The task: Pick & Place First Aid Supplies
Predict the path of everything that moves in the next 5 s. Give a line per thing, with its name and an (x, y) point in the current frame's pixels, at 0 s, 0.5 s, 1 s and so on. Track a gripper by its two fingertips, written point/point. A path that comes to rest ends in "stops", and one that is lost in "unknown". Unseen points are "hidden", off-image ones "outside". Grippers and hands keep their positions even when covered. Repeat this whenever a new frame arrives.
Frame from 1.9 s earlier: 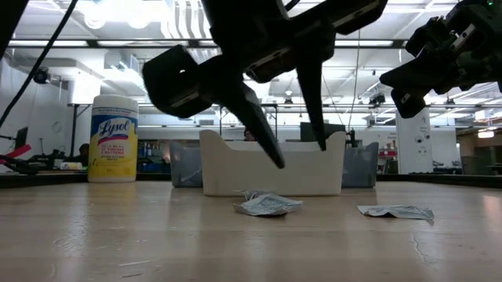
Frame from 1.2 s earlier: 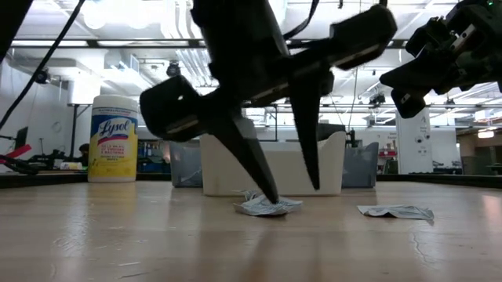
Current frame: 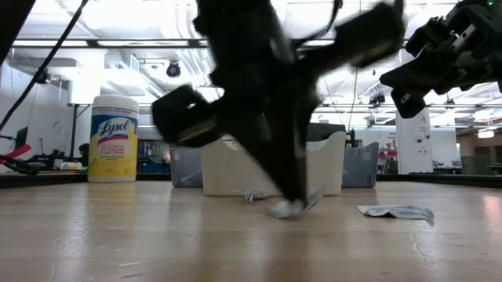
crumpled white packet: (296, 204) (394, 44) (327, 14) (260, 52) (241, 95) (236, 126) (234, 139) hidden hidden hidden hidden
robot's left gripper: (290, 207)/(290, 207) (398, 45)/(398, 45) (323, 21)/(323, 21) (253, 54)/(253, 54) (233, 92)/(233, 92) (230, 124)/(230, 124) (228, 137)/(228, 137) (233, 142)/(233, 142) (226, 156)/(226, 156) (228, 151)/(228, 151) (226, 118)/(230, 119)

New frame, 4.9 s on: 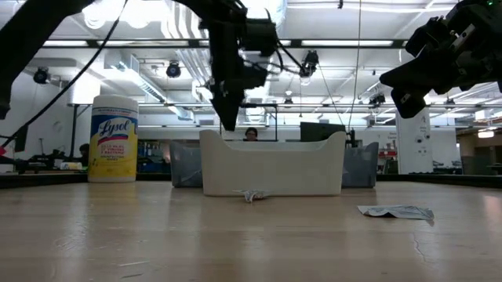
robot's left gripper: (227, 129)/(230, 131) (228, 75)/(235, 71) (247, 55)/(255, 45) (284, 52)/(298, 39) (261, 57)/(272, 42) (198, 50)/(202, 36) (173, 42)/(173, 28) (146, 27)/(137, 10) (127, 28)/(114, 11) (123, 32)/(108, 16) (121, 37)/(106, 21)
robot's right gripper: (379, 80)/(379, 80) (379, 79)/(379, 79) (379, 79)/(379, 79) (379, 79)/(379, 79) (395, 31)/(395, 31) (401, 20)/(401, 20) outside (415, 16)/(415, 16) (438, 66)/(447, 75) (384, 134)/(414, 148) (392, 169)/(423, 178)

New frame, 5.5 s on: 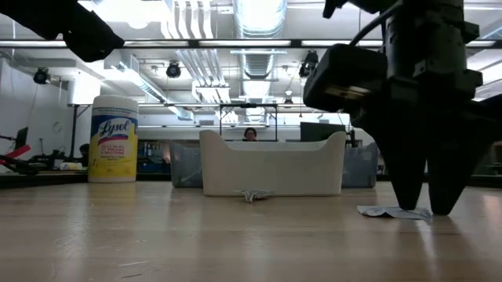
flat white packet: (395, 212) (380, 166) (366, 120) (352, 74) (297, 48) (242, 22) (203, 7) (189, 5) stops
robot's left gripper: (121, 37)/(106, 22) (121, 39)/(106, 25) (121, 40)/(106, 25) (121, 40)/(106, 25) (127, 34)/(116, 13) (154, 28)/(146, 4) (173, 17)/outside (175, 11)/outside (182, 19)/outside (188, 30)/(188, 10) (190, 13)/(190, 13)
robot's right gripper: (414, 216)/(443, 221) (433, 224)/(450, 226) (443, 217)/(443, 218) (372, 87)/(372, 87) (281, 52)/(281, 52) (241, 34)/(241, 34) (208, 18)/(208, 18) (203, 14)/(203, 14) stops

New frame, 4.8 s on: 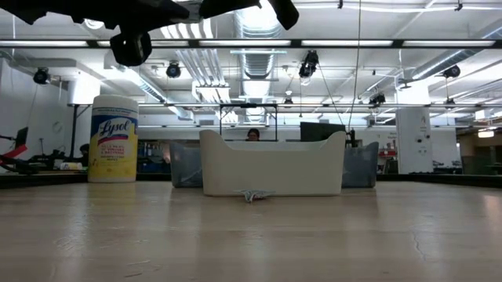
flat white packet: (187, 7) (184, 5) (184, 5) (185, 5) (192, 33) (206, 60) (235, 99) (226, 123) hidden hidden hidden
robot's left gripper: (190, 15)/(190, 13) (189, 12)/(189, 12) (189, 10)/(189, 10) (188, 9)/(188, 9) (193, 27)/(193, 27) (205, 59)/(205, 59) (232, 97)/(232, 97) (221, 124)/(221, 124) (217, 144)/(217, 144) (215, 155)/(216, 155) (207, 135)/(216, 136)
robot's right gripper: (202, 15)/(202, 15) (195, 13)/(195, 13) (189, 9)/(197, 19) (192, 9)/(203, 22) (257, 35)/(266, 43) (311, 26)/(312, 29) outside/(347, 3) (385, 3)/(382, 8) (414, 8)/(410, 13) (420, 17)/(416, 22) (420, 20)/(416, 25)

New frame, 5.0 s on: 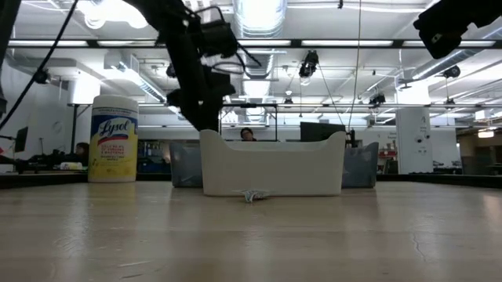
small printed sachet: (254, 195) (254, 195) (254, 195) (254, 195) (254, 195) (254, 195) (254, 195) (254, 195) (254, 195) (264, 200) (276, 206)
robot's left gripper: (207, 135)/(216, 136) (230, 88)/(241, 77) (227, 41)/(240, 16) (245, 22)/outside (253, 65)/(279, 35) (243, 109)/(278, 92) (258, 152)/(291, 141) (255, 173)/(288, 167) (254, 179)/(286, 173) (271, 213)/(306, 202) (273, 215)/(320, 198)
robot's right gripper: (420, 20)/(416, 25) (420, 23)/(416, 28) (420, 22)/(417, 27) outside/(452, 2) outside (451, 20)/(445, 25) stops

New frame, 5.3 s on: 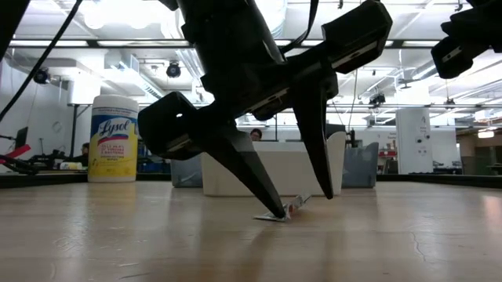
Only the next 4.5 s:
small printed sachet: (284, 209) (322, 193) (360, 177) (342, 140) (310, 98) (287, 93) (278, 130) (280, 143) hidden hidden
robot's left gripper: (273, 216)/(320, 198) (269, 227)/(313, 212) (316, 212)/(318, 211) outside (328, 47)/(328, 47) (271, 98)/(271, 98) (266, 134)/(266, 134) (266, 148)/(266, 148) (263, 170)/(263, 170) (260, 169)/(267, 169)
robot's right gripper: (452, 22)/(445, 27) (452, 22)/(445, 27) (452, 23)/(445, 28) (452, 23)/(445, 28) (452, 23)/(445, 28) (446, 24)/(440, 29) (420, 40)/(417, 43) stops

